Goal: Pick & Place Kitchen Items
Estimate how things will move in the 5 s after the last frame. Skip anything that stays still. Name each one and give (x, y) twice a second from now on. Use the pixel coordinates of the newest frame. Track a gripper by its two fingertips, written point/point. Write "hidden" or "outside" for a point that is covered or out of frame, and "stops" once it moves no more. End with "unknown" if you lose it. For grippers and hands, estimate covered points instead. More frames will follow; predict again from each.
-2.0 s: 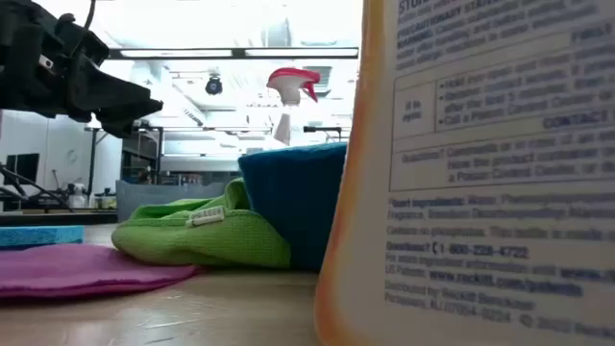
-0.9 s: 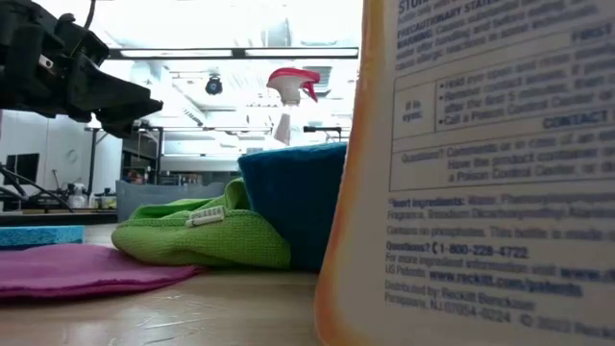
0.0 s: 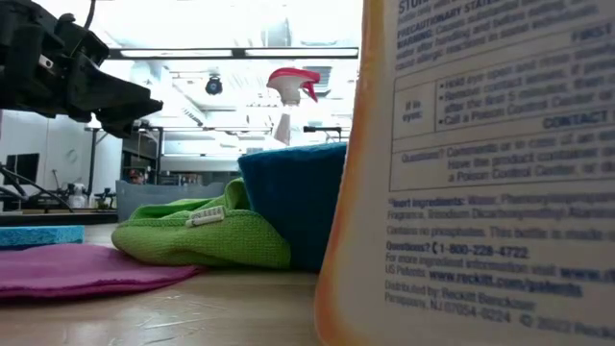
robot's left gripper: (162, 109)/(150, 99) (162, 108)/(150, 99) (161, 109)/(151, 97) (163, 100)/(152, 87) (166, 80)/(157, 66) (167, 83)/(159, 71) (169, 87)/(161, 75) (173, 100)/(163, 78) (171, 104)/(168, 84) (171, 107)/(169, 87) (171, 110)/(169, 91)
robot's right gripper: (479, 100)/(466, 107) (479, 100)/(466, 107) (479, 100)/(466, 106) (479, 100)/(466, 107) (477, 99)/(466, 106) (477, 84)/(465, 95) (461, 114)/(453, 125) (440, 146)/(432, 153) (460, 159)/(443, 174) (496, 199)/(478, 210) (501, 241)/(486, 246)

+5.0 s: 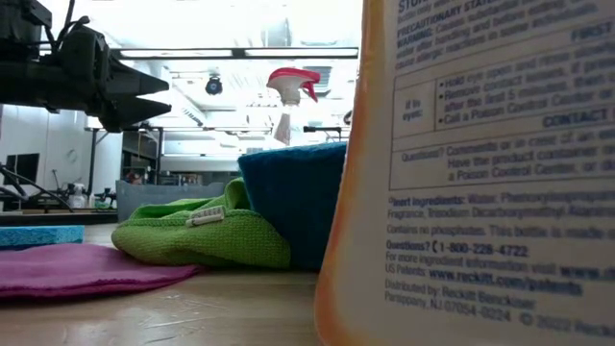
robot's left gripper: (171, 110)/(169, 91) (171, 110)/(169, 91) (171, 110)/(169, 91) (171, 110)/(169, 91) (170, 114)/(169, 97) (169, 120)/(169, 105) stops
robot's right gripper: (501, 241)/(486, 246) (491, 219)/(491, 219) (448, 84)/(448, 84) outside outside outside outside outside outside outside outside

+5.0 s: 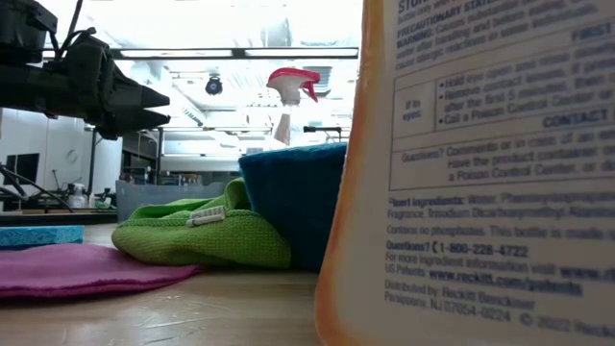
green cloth: (211, 229) (211, 229) (211, 229) (211, 229) (211, 229) (211, 229) (211, 229) (211, 229) (211, 229) (227, 192) (247, 145)
blue sponge: (307, 205) (307, 205) (307, 205) (307, 205) (307, 205) (307, 205) (307, 205) (307, 205) (307, 205) (299, 216) (289, 229)
pink cloth: (77, 270) (77, 270) (77, 270) (77, 270) (77, 270) (77, 270) (77, 270) (77, 270) (77, 270) (85, 265) (95, 258)
robot's left gripper: (169, 121)/(170, 105) (169, 121)/(170, 105) (169, 121)/(170, 105) (171, 110)/(169, 89) (182, 119)/(178, 92) (209, 156)/(216, 140) (204, 185)/(213, 182) (189, 207)/(196, 210) (186, 212)/(187, 213) (198, 166)/(198, 166) (242, 58)/(242, 58)

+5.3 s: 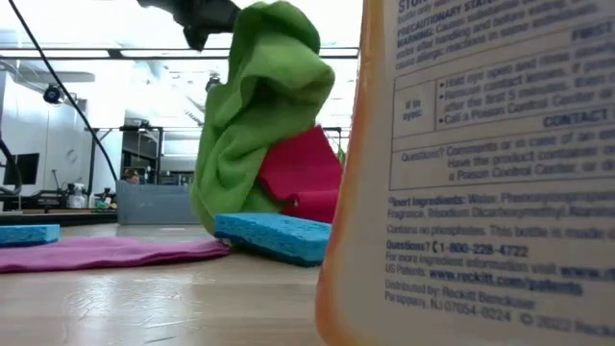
green cloth: (259, 117) (262, 62) (286, 34) (341, 34) (394, 19) (389, 14) (385, 6) (375, 5) (373, 5) (375, 5) (377, 10)
blue sponge: (283, 237) (270, 210) (262, 210) stops
red cloth: (309, 183) (319, 227) stops
robot's left gripper: (257, 27)/(257, 27) outside outside outside outside outside outside outside outside outside outside
robot's right gripper: outside outside/(474, 13) outside/(467, 13) outside/(435, 16) (418, 9)/(405, 31) (396, 11)/(400, 29) (396, 40)/(403, 48) (432, 32)/(442, 29) (441, 10)/(454, 3) (466, 19)/(461, 27) (462, 7)/(444, 23)

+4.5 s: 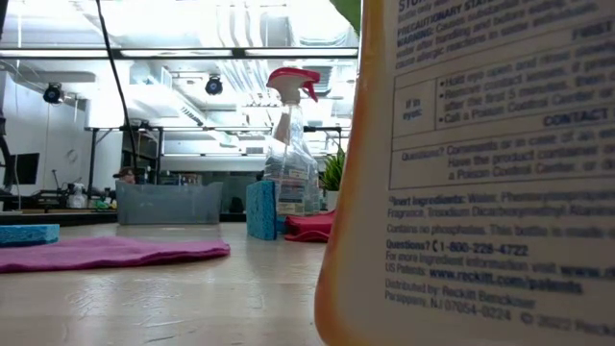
green cloth: (375, 5) (377, 10) (380, 14) (375, 32) (371, 49) (370, 57) hidden hidden hidden hidden hidden
robot's left gripper: outside outside outside outside outside outside outside (257, 15)/(254, 5) (258, 22)/(254, 13) stops
robot's right gripper: (466, 19)/(461, 27) (462, 7)/(444, 23) outside/(411, 20) outside/(382, 21) (384, 3)/(382, 6) outside outside outside outside outside outside

